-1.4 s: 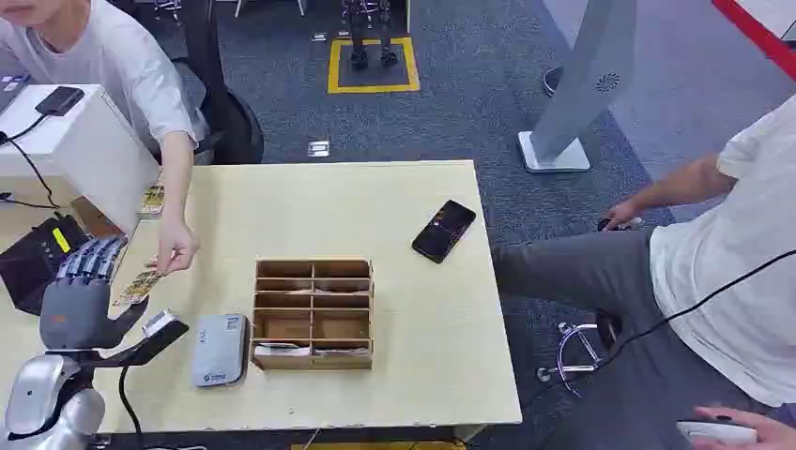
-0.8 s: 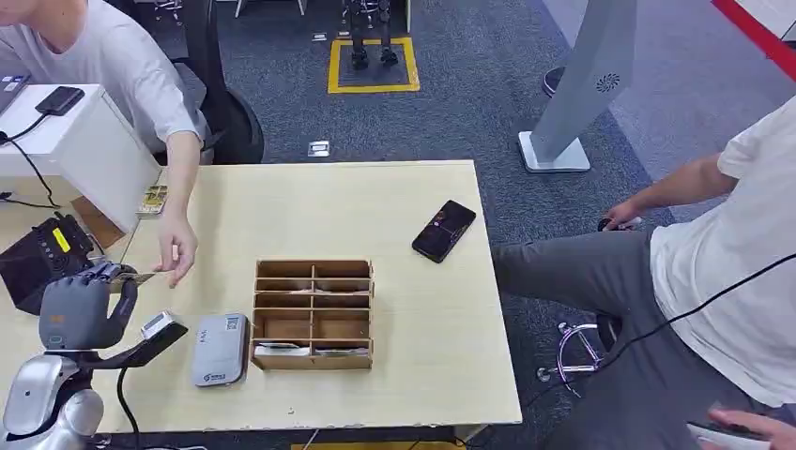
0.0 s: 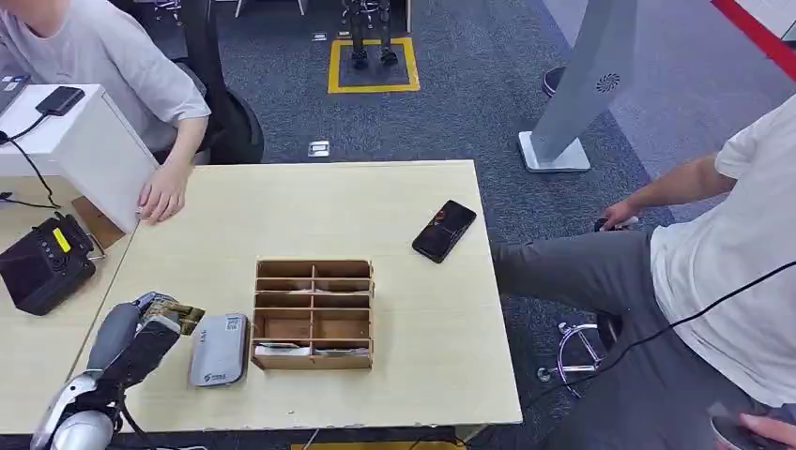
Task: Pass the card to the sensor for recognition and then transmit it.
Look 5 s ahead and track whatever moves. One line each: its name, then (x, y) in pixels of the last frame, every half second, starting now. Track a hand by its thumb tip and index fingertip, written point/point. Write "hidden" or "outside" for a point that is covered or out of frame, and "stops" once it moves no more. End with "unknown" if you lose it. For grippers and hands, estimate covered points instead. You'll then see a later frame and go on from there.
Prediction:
yellow printed card: (177, 316) (185, 322) (194, 329) (203, 336) (203, 322) (194, 295) (150, 214) (142, 190) (146, 204) (151, 208) (151, 199)
white handheld controller: (748, 438) (725, 436) (702, 435) (679, 434) (725, 406) (750, 381) (686, 373) (645, 375) (643, 384) (669, 402) (734, 295)
five-fingered robot hand: (168, 316)/(167, 298) (175, 322)/(174, 305) (183, 329)/(182, 312) (190, 336)/(189, 318) (192, 322)/(190, 304) (186, 295)/(182, 277) (151, 214)/(136, 195) (144, 193)/(127, 176) (150, 208)/(138, 192) (159, 223)/(139, 189) (160, 236)/(123, 167)
human hand on the left: (139, 205)/(142, 218) (141, 204)/(143, 218) (143, 203)/(145, 218) (144, 201)/(147, 218) (144, 200)/(147, 217) (146, 198)/(149, 215) (153, 191)/(160, 209) (144, 184)/(163, 208) (147, 196)/(162, 213) (163, 205)/(165, 219) (157, 188)/(162, 195)
human hand with watch on the right: (741, 418)/(719, 445) (716, 416)/(696, 444) (690, 415)/(673, 443) (664, 414)/(650, 441) (717, 383)/(693, 411) (745, 357)/(716, 385) (670, 350)/(658, 379) (625, 354)/(619, 383) (622, 362)/(615, 393) (648, 377)/(642, 410) (709, 281)/(694, 283)

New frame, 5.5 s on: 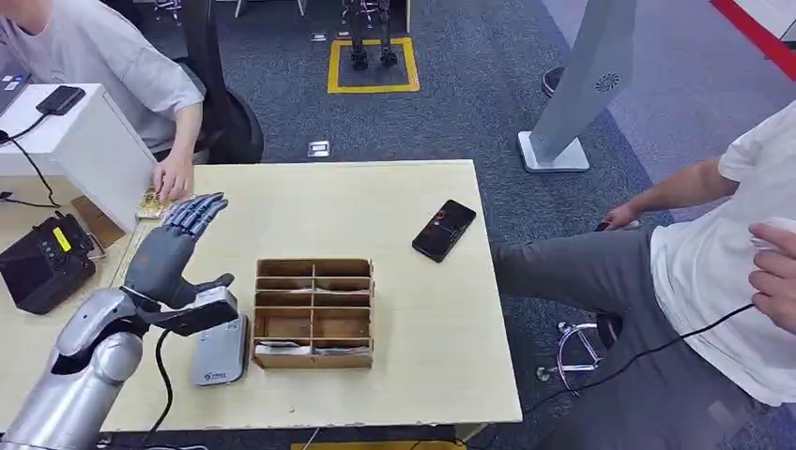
white handheld controller: (779, 240) (758, 251) (726, 272) (715, 281) (715, 277) (712, 277) (707, 279) (701, 279) (695, 278) stops
five-fingered robot hand: (233, 277)/(228, 201) (273, 293)/(276, 212) (281, 302)/(297, 228) (272, 304)/(293, 235) (263, 310)/(287, 241) (264, 316)/(289, 247) (266, 320)/(291, 251) (268, 319)/(292, 251) (274, 317)/(297, 249) stops
human hand with watch on the right: (765, 226)/(750, 227) (743, 239)/(726, 239) (711, 261)/(694, 262) (698, 271)/(681, 272) (698, 267)/(682, 268) (697, 267)/(680, 269) (692, 269)/(674, 271) (686, 269)/(668, 272) (681, 268)/(663, 271) (677, 273)/(658, 276) (678, 275)/(660, 278)

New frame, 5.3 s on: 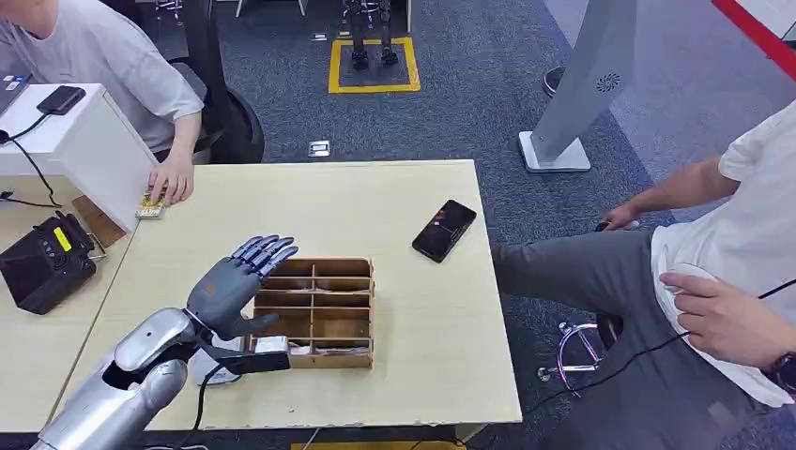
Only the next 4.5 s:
yellow printed card: (284, 293) (282, 292) (279, 291) (266, 273) (199, 154) hidden (82, 10) (120, 74) (183, 180) (192, 189)
white handheld controller: (694, 285) (695, 286) (699, 285) (714, 275) hidden (654, 275) (616, 291) (589, 308) (586, 318) (608, 338)
five-fingered robot hand: (277, 317)/(297, 249) (275, 308)/(292, 261) (272, 292)/(282, 281) (263, 272)/(274, 264) (197, 138)/(206, 131) outside (66, 4)/(72, 0) (111, 67)/(116, 59) (185, 173)/(189, 157) (190, 185)/(184, 152)
human hand on the left: (149, 185)/(153, 203) (149, 184)/(152, 202) (149, 184)/(152, 200) (151, 184)/(155, 198) (156, 178)/(162, 189) (138, 136)/(144, 145) (134, 102)/(126, 122) (161, 126)/(155, 149) (197, 174)/(209, 195) (203, 184)/(197, 204)
human hand with watch on the right: (679, 276)/(660, 278) (682, 281)/(665, 284) (685, 281)/(668, 283) (699, 271)/(683, 273) outside (652, 266)/(626, 277) (614, 282)/(588, 294) (590, 297)/(562, 313) (590, 305)/(560, 324) (606, 319)/(577, 337)

